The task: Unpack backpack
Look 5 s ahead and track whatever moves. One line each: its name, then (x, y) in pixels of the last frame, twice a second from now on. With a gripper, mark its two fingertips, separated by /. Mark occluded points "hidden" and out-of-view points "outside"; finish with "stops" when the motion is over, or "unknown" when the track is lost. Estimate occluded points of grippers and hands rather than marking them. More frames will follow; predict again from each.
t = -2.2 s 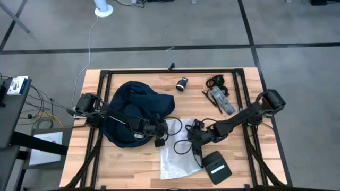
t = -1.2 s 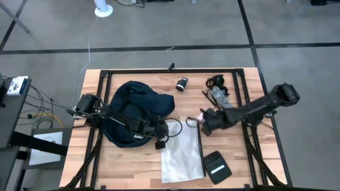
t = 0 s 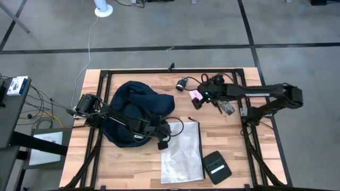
navy blue backpack: (135, 114) (135, 114) (135, 114) (135, 114) (135, 114) (137, 113) (140, 113) (139, 110) (134, 106) stops
left gripper: (167, 133)/(167, 128) (166, 132)/(166, 121) (161, 126)/(162, 115) (157, 120)/(158, 109) (157, 118)/(158, 107) (152, 116)/(153, 113) (157, 105)/(157, 103) (145, 89)/(144, 87) (134, 83)/(133, 81) (135, 87)/(134, 85) (136, 88)/(135, 86)
right gripper: (200, 102)/(194, 89) (207, 117)/(205, 104) (206, 126)/(206, 114) (205, 136)/(207, 124) (203, 136)/(207, 124) (202, 135)/(207, 124) stops

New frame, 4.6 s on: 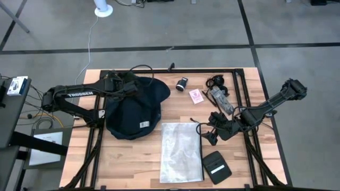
left gripper: (135, 88)/(134, 85) (136, 88)/(135, 86) (138, 88)/(137, 84) (143, 88)/(140, 79) (143, 96)/(141, 86) (148, 129)/(150, 118) (152, 148)/(157, 138) (150, 142)/(154, 132) (150, 132)/(152, 125) (145, 124)/(146, 117) (149, 127)/(151, 119)
right gripper: (200, 135)/(206, 124) (200, 135)/(205, 123) (199, 135)/(203, 123) (196, 137)/(199, 124) (192, 132)/(195, 119) (187, 129)/(191, 116) (182, 131)/(185, 119) (182, 132)/(182, 124) (182, 129)/(182, 126) stops

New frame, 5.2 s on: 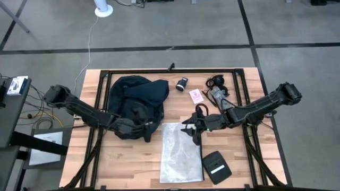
left gripper: (152, 130)/(154, 121) (157, 129)/(157, 121) (162, 128)/(161, 120) (167, 127)/(165, 119) (158, 126)/(158, 119) (152, 126)/(153, 119) (152, 128)/(154, 120) (149, 124)/(151, 116) (146, 124)/(147, 116) (150, 125)/(152, 118) (153, 126)/(155, 119)
right gripper: (180, 130)/(181, 123) (184, 129)/(185, 121) (188, 127)/(189, 119) (191, 126)/(193, 117) (193, 128)/(195, 121) (193, 127)/(193, 123) (189, 125)/(190, 122) (186, 130)/(187, 127) (177, 131)/(179, 125) (182, 120)/(183, 113) (191, 108)/(190, 101)

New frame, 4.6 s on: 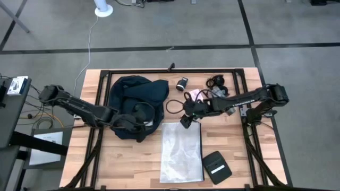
right gripper: (183, 118)/(184, 110) (193, 106)/(191, 98) (198, 101)/(195, 93) (195, 106)/(194, 99) (191, 114)/(191, 106) (188, 121)/(188, 114) (187, 120)/(187, 112) (193, 106)/(192, 99) (197, 100)/(195, 92) (199, 100)/(195, 92) (201, 98)/(194, 92)

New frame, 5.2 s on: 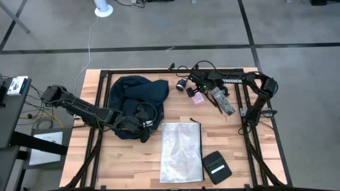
pink playing card box: (196, 96) (196, 97) (194, 106) (191, 121) (177, 121) (170, 119) (172, 122) (186, 119) (188, 115) (189, 112) (189, 112)
right gripper: (201, 97)/(193, 92) (201, 98)/(192, 96) (200, 106)/(190, 105) (196, 122)/(188, 119) (182, 124)/(175, 117) (174, 123)/(169, 116) (176, 125)/(170, 118) (190, 122)/(183, 116) (193, 116)/(184, 112) (194, 112)/(186, 108) (194, 114)/(186, 108)

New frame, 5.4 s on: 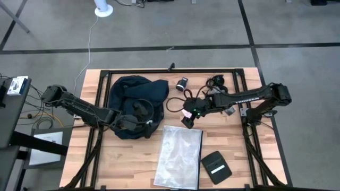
left gripper: (158, 123)/(159, 115) (158, 125)/(160, 117) (159, 127)/(160, 119) (157, 126)/(159, 118) (152, 120)/(153, 113) (150, 118)/(152, 111) (152, 121)/(154, 113) (153, 122)/(154, 115) (153, 124)/(154, 117) (152, 127)/(154, 119) (152, 127)/(154, 120)
right gripper: (192, 117)/(185, 111) (195, 118)/(188, 112) (197, 119)/(190, 113) (198, 118)/(190, 113) (195, 115)/(187, 110) (193, 114)/(186, 109) (195, 117)/(187, 111) (196, 115)/(189, 110) (193, 105)/(186, 100) (189, 94)/(181, 89) (187, 88)/(178, 84)

